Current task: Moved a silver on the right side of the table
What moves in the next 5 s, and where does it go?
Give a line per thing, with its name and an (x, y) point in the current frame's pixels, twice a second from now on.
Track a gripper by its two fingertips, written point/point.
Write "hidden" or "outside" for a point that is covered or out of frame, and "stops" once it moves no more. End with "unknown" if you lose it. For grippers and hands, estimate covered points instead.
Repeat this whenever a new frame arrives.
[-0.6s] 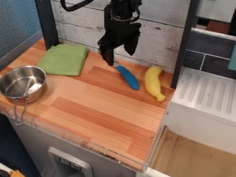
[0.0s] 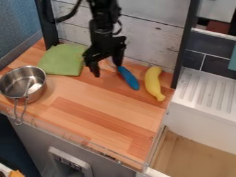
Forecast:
silver pot with wire handle: (22, 86) (22, 86) (22, 86) (22, 86) (25, 87) (28, 89) (30, 88) (52, 84) (81, 87) (105, 101) (123, 112)
black robot gripper: (97, 77)/(118, 67) (77, 78)/(99, 69) (57, 80)/(80, 71) (36, 82)/(62, 73) (40, 84)/(57, 79) (48, 85)/(55, 84) (50, 81)/(56, 80) (71, 77)/(77, 76) (101, 85)/(107, 84) (125, 102)/(132, 102) (143, 116)/(149, 117)

